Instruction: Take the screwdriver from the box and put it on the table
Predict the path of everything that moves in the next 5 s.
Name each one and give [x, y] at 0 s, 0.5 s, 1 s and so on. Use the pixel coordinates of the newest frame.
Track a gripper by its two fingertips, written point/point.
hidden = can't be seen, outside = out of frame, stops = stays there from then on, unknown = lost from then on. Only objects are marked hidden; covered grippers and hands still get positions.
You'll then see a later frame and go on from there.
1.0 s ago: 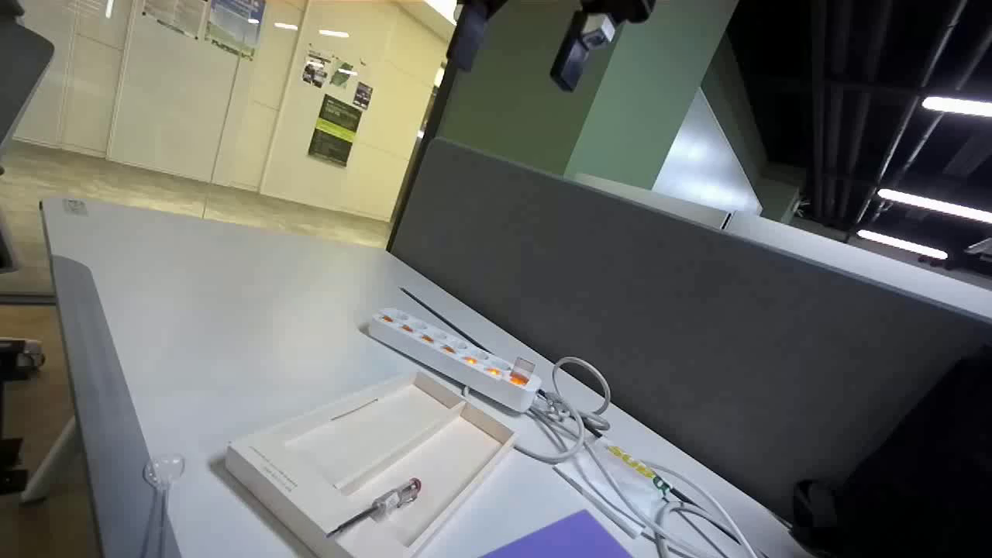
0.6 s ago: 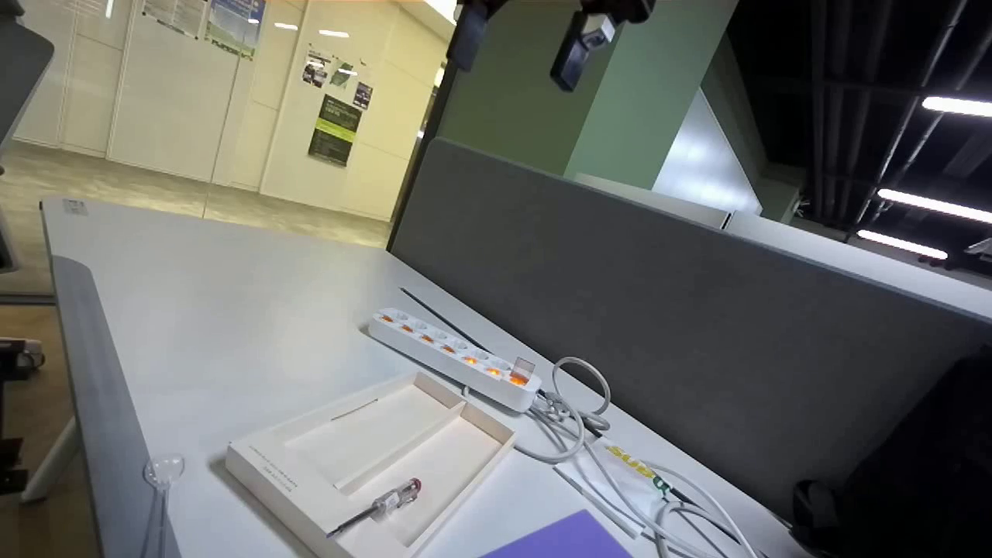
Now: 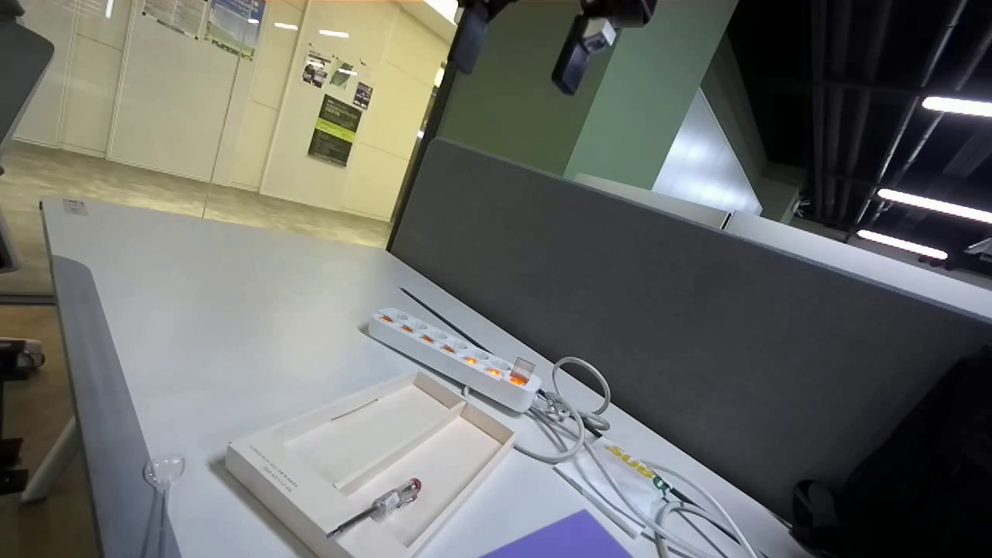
clear-handled screwdriver with red cap: [380, 507] [380, 507] [380, 507] [380, 507] [380, 507] [380, 507] [380, 507] [380, 507] [394, 498] [416, 484] [437, 470]
black two-finger gripper: [465, 70]/[564, 90] [443, 151]/[528, 191] [397, 237]/[467, 295] [372, 288]/[443, 351] [347, 340]/[420, 408] [323, 391]/[398, 465] [307, 445]/[386, 529] [300, 483]/[374, 554] [326, 494]/[382, 544] [366, 494]/[399, 523] [406, 494]/[417, 502]

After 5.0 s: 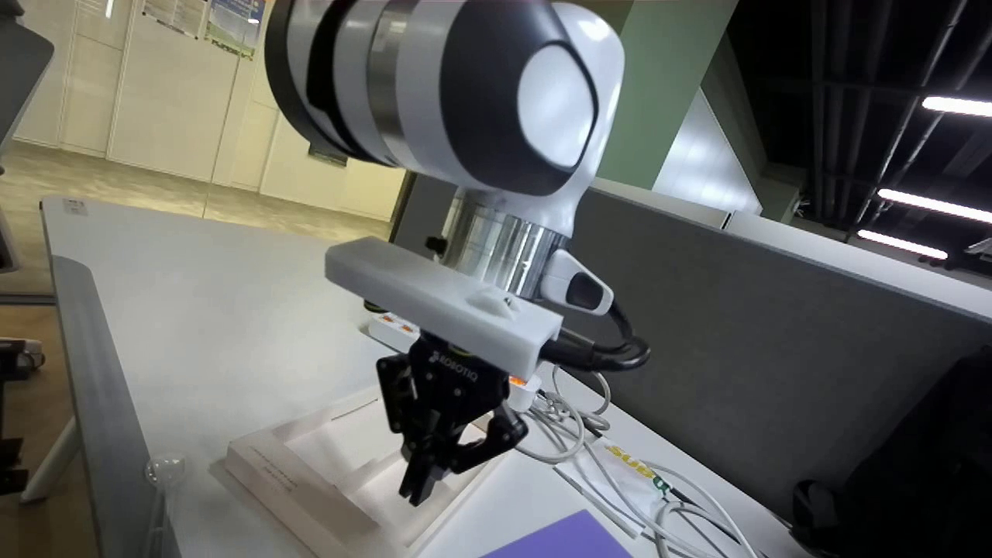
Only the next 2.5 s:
black two-finger gripper: [406, 494]/[417, 502] [497, 487]/[510, 496] [516, 527]/[529, 538] outside outside outside

